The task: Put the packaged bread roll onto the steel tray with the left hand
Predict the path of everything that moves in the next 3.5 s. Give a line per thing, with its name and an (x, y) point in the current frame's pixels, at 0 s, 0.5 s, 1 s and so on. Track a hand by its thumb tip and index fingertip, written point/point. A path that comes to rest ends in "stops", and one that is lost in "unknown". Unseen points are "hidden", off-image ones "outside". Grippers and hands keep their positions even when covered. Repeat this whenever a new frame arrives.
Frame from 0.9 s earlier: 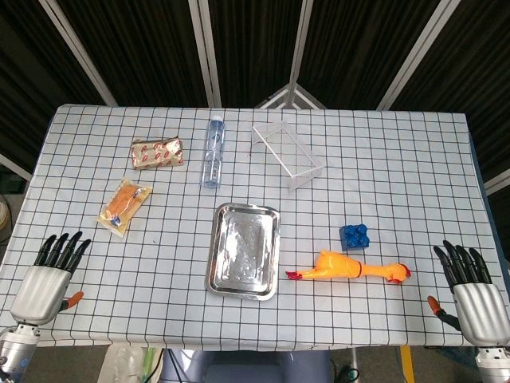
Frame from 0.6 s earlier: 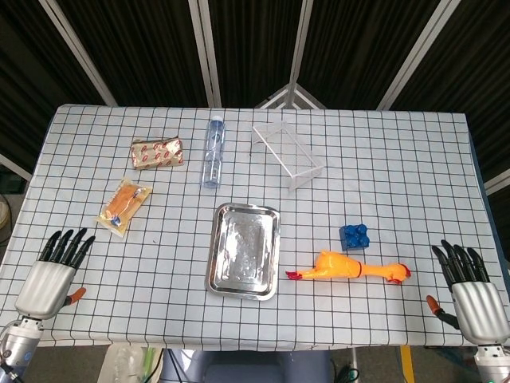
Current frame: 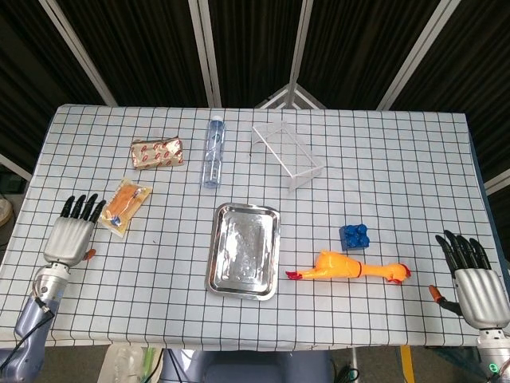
packaged bread roll: (124, 207) (124, 207) (125, 206) (126, 207) (147, 206) (229, 208) (250, 225) (258, 232)
left robot hand: (95, 251)/(105, 200) (107, 236)/(117, 188) (116, 227)/(124, 183) (117, 223)/(124, 191) (138, 223)/(146, 191) (221, 227)/(232, 197) (248, 247)/(267, 206) (207, 256)/(230, 208)
right robot hand: (430, 286)/(436, 235) (435, 283)/(443, 233) (440, 280)/(449, 230) (438, 282)/(446, 231) (433, 283)/(441, 233) (436, 286)/(444, 234) (444, 286)/(454, 234) (444, 288)/(454, 237)

